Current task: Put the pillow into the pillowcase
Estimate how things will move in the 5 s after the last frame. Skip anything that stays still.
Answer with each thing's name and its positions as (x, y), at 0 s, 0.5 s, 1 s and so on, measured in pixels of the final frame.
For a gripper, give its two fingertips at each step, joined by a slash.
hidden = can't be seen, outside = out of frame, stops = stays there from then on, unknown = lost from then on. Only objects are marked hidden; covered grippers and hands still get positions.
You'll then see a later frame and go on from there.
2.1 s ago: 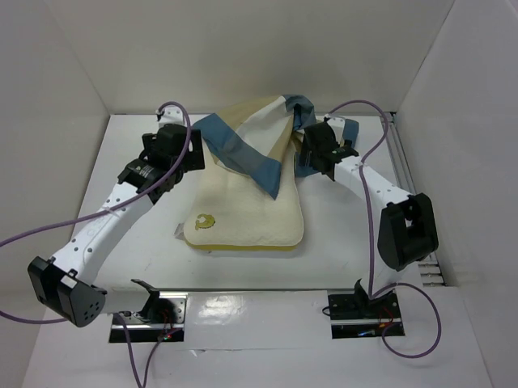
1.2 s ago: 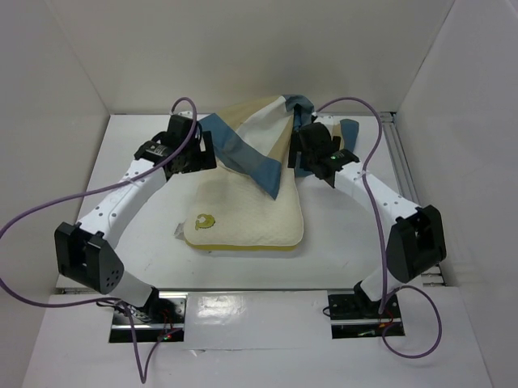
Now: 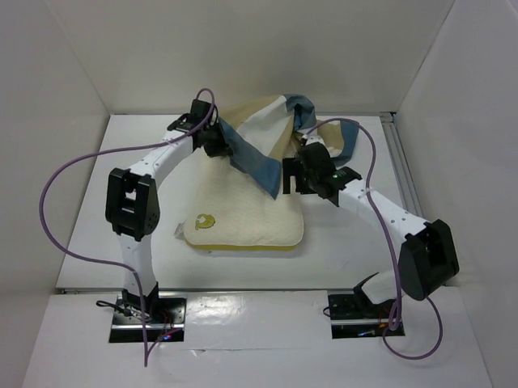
cream pillow with yellow trim: (247, 183) (280, 182) (315, 181) (313, 186) (304, 188) stops
blue, tan and white checked pillowcase: (274, 139) (249, 129) (221, 118) (207, 133) (203, 146) (190, 144) (166, 138) (143, 148) (156, 166) (208, 184) (220, 200)
robot's left gripper: (230, 152)/(230, 152) (166, 77)/(166, 77) (109, 45)/(109, 45) (144, 65)/(144, 65) (140, 63)/(140, 63) (133, 64)/(133, 64) (89, 46)/(89, 46) (82, 35)/(82, 35) (131, 16)/(131, 16) (269, 123)/(289, 122) (166, 153)/(185, 143)
robot's right gripper: (285, 187)/(312, 185) (281, 202)/(281, 202) (347, 153)/(349, 154) (286, 155)/(316, 152) (224, 199)/(249, 181) (248, 191)/(248, 191) (254, 119)/(254, 119) (199, 192)/(199, 192) (185, 200)/(185, 200) (252, 225)/(273, 222) (237, 181)/(266, 175)

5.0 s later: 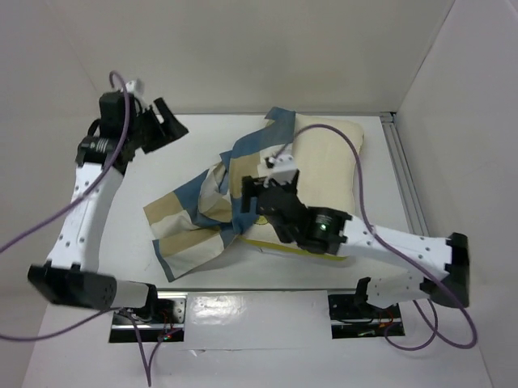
blue, tan and white checked pillowcase: (220, 200) (221, 200) (222, 199) (218, 181) (200, 122) (215, 151) (209, 179) stops
robot's left gripper: (168, 139)/(188, 130) (168, 243)/(188, 227) (179, 263)/(194, 250) (184, 231)/(184, 231) (137, 91)/(137, 91) (132, 163)/(132, 163) (156, 154)/(173, 144) (229, 196)/(247, 194) (246, 200)/(258, 200) (223, 186)/(223, 186) (163, 223)/(185, 209)
robot's right gripper: (244, 187)/(274, 183) (214, 164)/(237, 155) (235, 176)/(236, 176) (238, 134)/(238, 134) (303, 67)/(303, 67) (252, 228)/(258, 226) (284, 202)/(309, 205) (294, 212)/(322, 216) (295, 146)/(321, 152) (309, 194)/(335, 200) (288, 215)/(315, 217)

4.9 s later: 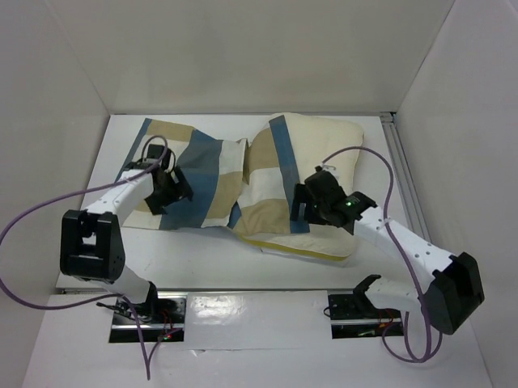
cream pillow with yellow trim: (304, 188) (304, 188) (304, 188) (304, 188) (307, 186) (326, 176) (345, 175) (344, 175) (338, 176) (305, 210) (303, 210)
blue, tan and white checked pillowcase: (209, 179) (209, 179) (204, 165) (199, 177) (200, 182) (202, 186) stops
robot's left gripper: (167, 212)/(190, 199) (168, 230)/(178, 220) (159, 180)/(159, 180) (126, 171)/(138, 156) (172, 164)/(192, 152) (184, 169)/(204, 160) (191, 171)/(212, 163) (191, 173)/(212, 166) (193, 173)/(214, 166) (176, 166)/(198, 156) (217, 186)/(238, 183)
robot's right gripper: (292, 215)/(319, 218) (261, 218)/(288, 214) (250, 199)/(250, 199) (206, 232)/(228, 220) (270, 198)/(295, 195) (330, 202)/(330, 202) (289, 170)/(314, 169) (289, 149)/(293, 148) (304, 125)/(304, 125) (254, 222)/(272, 210) (327, 199)/(353, 210)

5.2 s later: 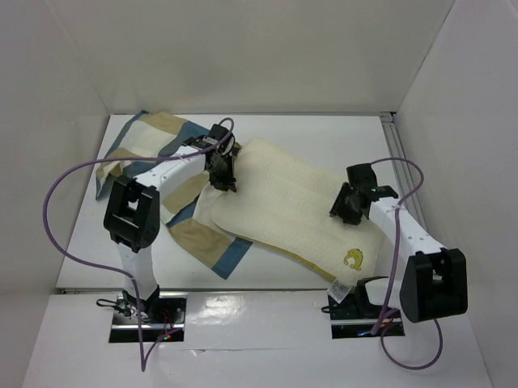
cream pillow with yellow trim: (303, 210) (323, 194) (339, 211) (345, 223) (345, 223) (346, 223) (348, 224) (348, 224) (332, 223) (308, 221) (286, 219)
robot's left gripper: (231, 191)/(234, 190) (245, 186)/(245, 186) (269, 196)/(272, 197) (207, 171)/(224, 170) (197, 195)/(212, 194) (194, 191)/(211, 189) (203, 183)/(216, 182) (202, 181)/(202, 181) (205, 168)/(205, 168) (206, 170)/(206, 170) (207, 177)/(207, 177)
robot's right gripper: (331, 215)/(342, 220) (354, 188)/(354, 188) (366, 192)/(390, 208) (281, 188)/(307, 188) (265, 196)/(289, 193) (281, 195)/(281, 195) (286, 191)/(286, 191) (287, 191)/(287, 191) (268, 202)/(268, 202) (235, 217)/(235, 217) (226, 190)/(226, 190)

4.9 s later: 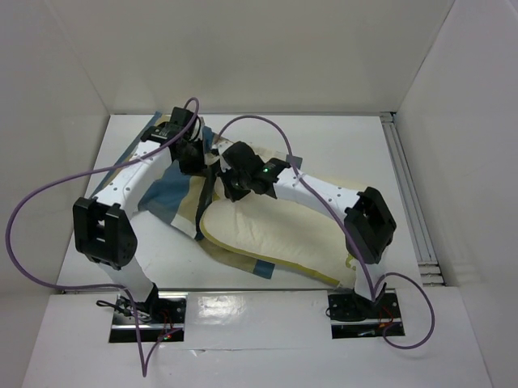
cream pillow with yellow trim: (288, 220) (277, 214) (284, 216) (299, 220) (303, 220) (298, 225) (291, 223) (288, 217) (286, 213) (282, 205) (281, 205)
blue, tan and white checked pillowcase: (202, 189) (202, 188) (209, 194) (210, 202) (210, 204) (209, 203) (207, 202) (207, 200) (206, 198) (206, 193) (205, 192)
robot's left gripper: (207, 175)/(207, 175) (208, 178)/(208, 178) (195, 176)/(195, 176) (202, 180)/(202, 180) (201, 188)/(201, 188) (204, 186)/(204, 186) (202, 177)/(202, 177) (207, 191)/(207, 191) (208, 186)/(208, 186) (204, 188)/(204, 188) (200, 191)/(200, 191)
robot's right gripper: (227, 195)/(227, 195) (218, 180)/(218, 180) (224, 186)/(224, 186) (236, 210)/(236, 210) (246, 193)/(246, 193) (238, 232)/(238, 232) (226, 221)/(226, 221) (225, 201)/(225, 201) (224, 189)/(224, 189) (222, 182)/(222, 181) (223, 202)/(242, 189)

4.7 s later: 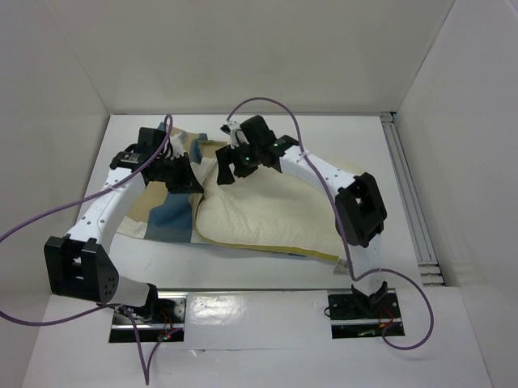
cream pillow with yellow trim: (282, 205) (281, 204) (280, 202) (280, 196) (280, 193) (281, 193) (281, 193) (280, 193) (258, 197) (252, 211) (252, 215)
blue, tan and white checked pillowcase: (206, 192) (205, 191) (204, 191) (202, 184) (194, 180) (185, 179) (185, 179) (185, 179) (200, 153) (222, 145) (227, 145)
robot's left gripper: (202, 191)/(202, 191) (199, 192)/(199, 192) (197, 192)/(197, 192) (199, 191)/(199, 191) (195, 180)/(207, 174) (209, 129)/(224, 125) (219, 143)/(230, 143) (216, 146)/(220, 146) (241, 144)/(241, 144) (259, 148)/(268, 149) (243, 148)/(263, 150)
robot's right gripper: (218, 182)/(234, 174) (208, 227)/(225, 210) (216, 210)/(216, 210) (211, 197)/(211, 197) (221, 192)/(242, 186) (296, 156)/(320, 162) (324, 180)/(348, 190) (320, 184)/(343, 194) (297, 198)/(297, 198) (255, 246)/(274, 242) (295, 181)/(311, 183)

